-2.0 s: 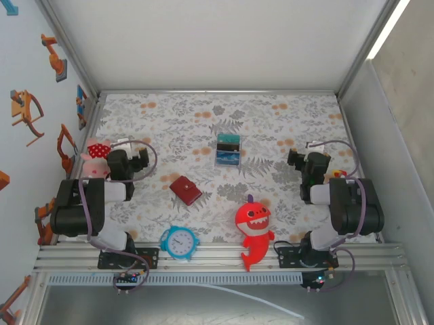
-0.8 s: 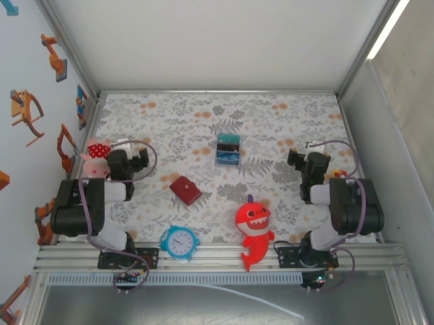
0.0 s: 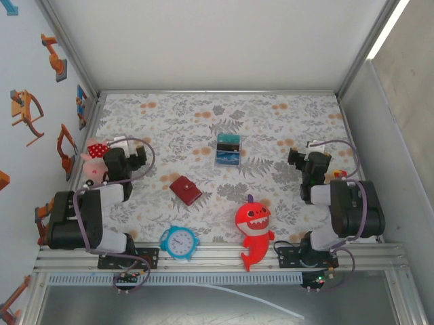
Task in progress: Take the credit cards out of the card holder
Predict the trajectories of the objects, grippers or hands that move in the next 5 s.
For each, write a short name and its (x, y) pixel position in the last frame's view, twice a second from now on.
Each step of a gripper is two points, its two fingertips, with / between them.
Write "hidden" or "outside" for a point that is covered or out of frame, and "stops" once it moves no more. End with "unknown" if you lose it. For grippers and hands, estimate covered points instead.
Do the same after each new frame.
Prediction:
red card holder wallet: (186, 190) (186, 190) (186, 190) (186, 190) (186, 190) (185, 191) (183, 193) (183, 193) (184, 193) (188, 189) (193, 185)
robot's left gripper: (115, 151)/(138, 147) (102, 149)/(125, 140) (116, 163)/(137, 151) (149, 173)/(171, 164) (172, 183)/(194, 178) (174, 189)/(197, 186) (171, 191)/(194, 192) (169, 193)/(193, 192) (172, 193)/(195, 191) (175, 191)/(193, 190) (179, 186)/(196, 188)
robot's right gripper: (298, 147)/(321, 152) (305, 141)/(329, 148) (294, 141)/(319, 146) (285, 149)/(310, 154) (282, 153)/(306, 158) (280, 156)/(304, 161) (280, 156)/(304, 161) (280, 155)/(304, 160) (279, 155)/(303, 160) (276, 155)/(300, 160) (252, 154)/(272, 160)

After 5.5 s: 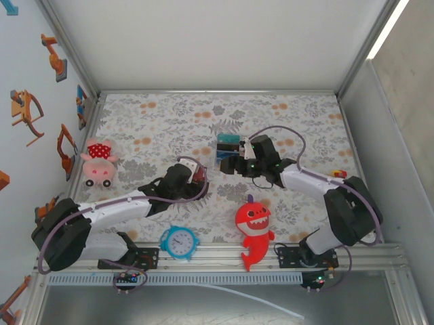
red card holder wallet: (197, 181) (201, 181) (203, 180) (207, 174) (210, 169) (213, 163) (212, 161) (211, 159) (210, 160) (200, 157) (194, 153)
robot's left gripper: (189, 176)/(206, 182) (193, 176)/(209, 182) (195, 175)/(211, 181) (193, 162)/(214, 171) (179, 156)/(195, 162) (195, 164)/(201, 171) (202, 161)/(205, 168) (207, 165)/(207, 166) (206, 165)/(207, 166) (196, 165)/(197, 166) (187, 155)/(189, 155)
robot's right gripper: (219, 164)/(233, 167) (202, 165)/(213, 166) (197, 165)/(198, 165) (205, 155)/(207, 156) (216, 149)/(217, 149) (209, 147)/(210, 147) (207, 144)/(207, 144) (206, 144)/(206, 143) (205, 144)/(210, 140) (220, 133)/(233, 127) (199, 151)/(208, 147)

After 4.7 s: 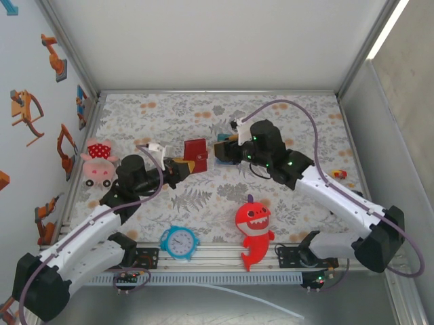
red card holder wallet: (195, 156) (193, 151) (191, 148) (189, 148) (187, 146) (185, 145) (185, 145) (191, 148) (195, 152) stops
robot's left gripper: (191, 161)/(193, 162) (187, 153)/(189, 153) (187, 153)/(189, 153) (185, 153)/(187, 153) (184, 153)/(186, 153) (182, 151)/(184, 151) (181, 151)/(182, 151) (190, 154)/(191, 155) (191, 158)/(191, 160) (191, 160)/(191, 162) (192, 161)/(192, 163)
robot's right gripper: (213, 143)/(223, 139) (193, 149)/(201, 146) (186, 143)/(193, 140) (187, 146)/(195, 143) (189, 146)/(191, 146) (193, 145)/(193, 145) (205, 143)/(210, 142) (206, 156)/(218, 145) (209, 153)/(218, 144) (209, 152)/(213, 144) (205, 151)/(207, 149)

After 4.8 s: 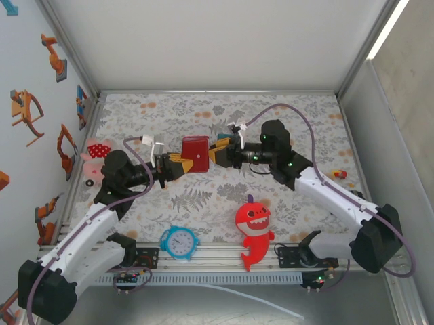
red card holder wallet: (195, 154) (196, 154) (195, 153) (194, 152) (198, 150) (201, 148) (201, 148) (201, 148) (201, 147) (200, 145) (198, 143)
robot's left gripper: (191, 161)/(192, 162) (193, 162)/(193, 163) (194, 159)/(194, 160) (193, 153)/(196, 160) (194, 147)/(200, 155) (199, 149)/(210, 154) (202, 149)/(213, 153) (200, 149)/(208, 151) (198, 147)/(206, 150) (200, 147)/(204, 149) (199, 146)/(203, 148)
robot's right gripper: (207, 151)/(210, 146) (204, 152)/(205, 150) (204, 149)/(205, 149) (205, 149)/(205, 149) (210, 148)/(211, 147) (213, 144)/(213, 144) (212, 145)/(212, 145) (212, 145)/(212, 145) (214, 143)/(215, 143) (212, 142)/(213, 142) (208, 142)/(211, 141)

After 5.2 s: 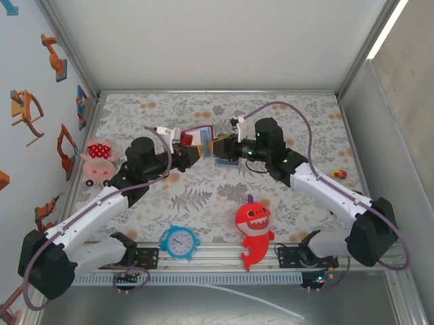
red card holder wallet: (197, 142) (199, 144) (195, 147) (195, 148) (194, 148) (194, 148) (196, 147) (198, 147) (206, 150) (210, 149) (212, 147)
robot's left gripper: (200, 146)/(203, 148) (201, 150)/(202, 151) (197, 152)/(198, 154) (196, 154)/(197, 155) (196, 154)/(197, 156) (197, 154)/(198, 157) (196, 150)/(202, 159) (202, 149)/(210, 156) (208, 149)/(215, 152) (213, 148)/(220, 150) (213, 150)/(217, 150)
robot's right gripper: (208, 142)/(211, 140) (210, 144)/(212, 140) (215, 147)/(214, 141) (211, 146)/(210, 145) (210, 146)/(210, 145) (209, 148)/(208, 145) (207, 146)/(207, 146) (211, 142)/(212, 142) (220, 144)/(221, 144) (222, 144)/(222, 143) (224, 142)/(225, 141)

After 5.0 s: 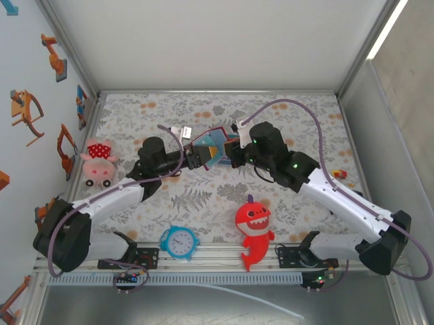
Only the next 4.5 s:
red card holder wallet: (212, 147) (207, 149) (203, 151) (204, 150) (207, 149) (208, 148) (207, 148) (205, 149) (191, 162) (190, 172)
robot's left gripper: (213, 150)/(217, 150) (204, 152)/(205, 153) (203, 153)/(204, 154) (202, 153)/(204, 154) (203, 152)/(204, 152) (204, 153)/(206, 154) (205, 152)/(206, 153) (201, 155)/(202, 155) (185, 163)/(187, 163) (183, 172)/(185, 171)
robot's right gripper: (224, 142)/(225, 141) (222, 142)/(227, 140) (216, 145)/(219, 142) (211, 148)/(217, 142) (211, 155)/(222, 144) (204, 158)/(216, 148) (208, 151)/(219, 144) (212, 147)/(227, 140) (228, 146)/(241, 142) (230, 159)/(235, 159)

